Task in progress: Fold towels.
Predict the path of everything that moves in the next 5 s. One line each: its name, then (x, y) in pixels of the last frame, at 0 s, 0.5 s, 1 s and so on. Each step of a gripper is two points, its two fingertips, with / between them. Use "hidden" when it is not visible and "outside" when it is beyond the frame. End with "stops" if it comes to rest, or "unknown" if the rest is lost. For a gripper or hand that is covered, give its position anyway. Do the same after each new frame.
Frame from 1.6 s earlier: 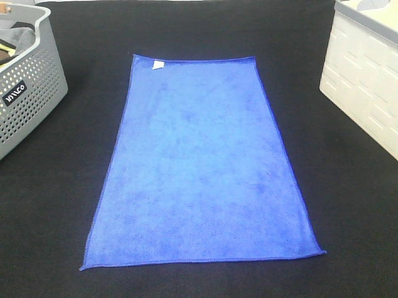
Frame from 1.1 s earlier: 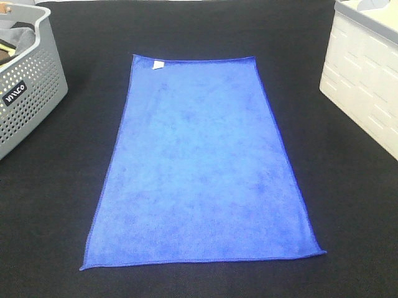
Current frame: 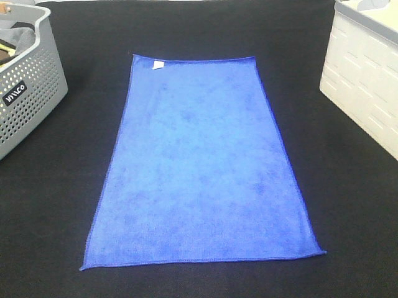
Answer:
left gripper: outside outside outside outside outside outside outside (60, 203)/(32, 223) (85, 214)/(58, 236) (97, 218)/(72, 237) (95, 223)/(78, 237)
right gripper: outside outside outside outside outside outside outside (332, 197)/(379, 216) (294, 209)/(340, 227) (279, 222)/(314, 236) (283, 221)/(306, 232)

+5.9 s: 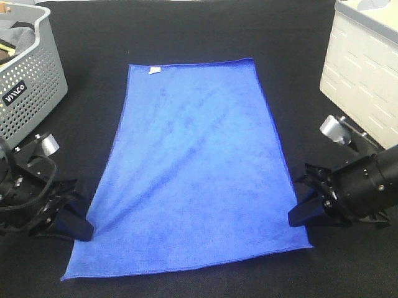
blue towel: (192, 176) (188, 200) (186, 196) (185, 161) (184, 130) (185, 123) stops
left gripper: (93, 232)/(90, 237) (69, 276)/(66, 281) (66, 261)/(63, 267) (91, 170)/(88, 174) (114, 91)/(111, 93) (120, 85)/(116, 88) (129, 79)/(110, 83) (136, 105)/(107, 113) (126, 117)/(95, 126) (115, 139)/(83, 150) (130, 137)/(101, 144)
right gripper: (289, 219)/(292, 223) (306, 268)/(309, 275) (304, 246)/(307, 252) (280, 161)/(283, 165) (258, 87)/(261, 90) (253, 85)/(256, 87) (243, 81)/(263, 85) (241, 86)/(275, 95) (253, 108)/(286, 119) (260, 131)/(294, 140) (247, 133)/(275, 140)

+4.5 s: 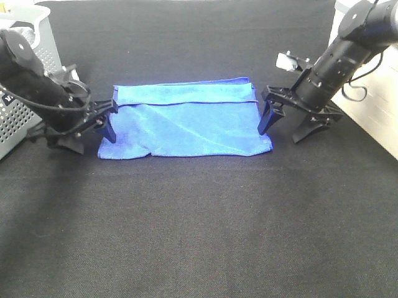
blue towel: (185, 120) (185, 120) (182, 136) (179, 153) (170, 174) (170, 144) (174, 140) (177, 138) (176, 138) (176, 138) (169, 135)
left gripper: (114, 140)/(83, 151) (131, 137)/(102, 144) (110, 156)/(93, 161) (87, 177)/(82, 180) (71, 202)/(67, 206) (85, 135)/(82, 137) (101, 131)/(85, 137) (116, 131)/(87, 141) (112, 133)/(93, 140) (108, 135)/(99, 139) (112, 119)/(108, 122)
right gripper: (261, 132)/(295, 141) (246, 133)/(274, 140) (258, 153)/(275, 157) (273, 173)/(277, 175) (264, 204)/(268, 207) (255, 138)/(259, 140) (246, 129)/(265, 135) (237, 125)/(272, 135) (242, 124)/(280, 133) (248, 122)/(287, 131) (250, 122)/(290, 131)

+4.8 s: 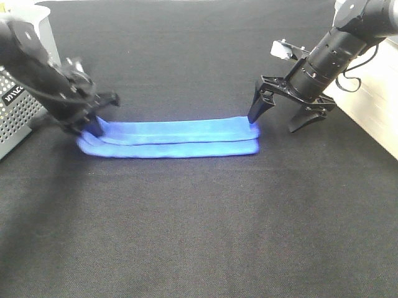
blue towel: (171, 138) (166, 130) (175, 130) (192, 136) stops
left gripper: (101, 133)/(97, 135) (128, 99)/(123, 102) (179, 92)/(164, 99) (236, 103)/(203, 116) (174, 73)/(141, 86) (145, 62)/(113, 76) (136, 61)/(102, 72) (114, 42)/(72, 44) outside outside outside
right gripper: (250, 121)/(290, 130) (250, 123)/(290, 132) (250, 124)/(291, 135) (248, 125)/(289, 137) (215, 83)/(247, 110) (182, 91)/(206, 123) (186, 81)/(207, 115) (215, 68)/(248, 96) (283, 54)/(334, 65) outside outside

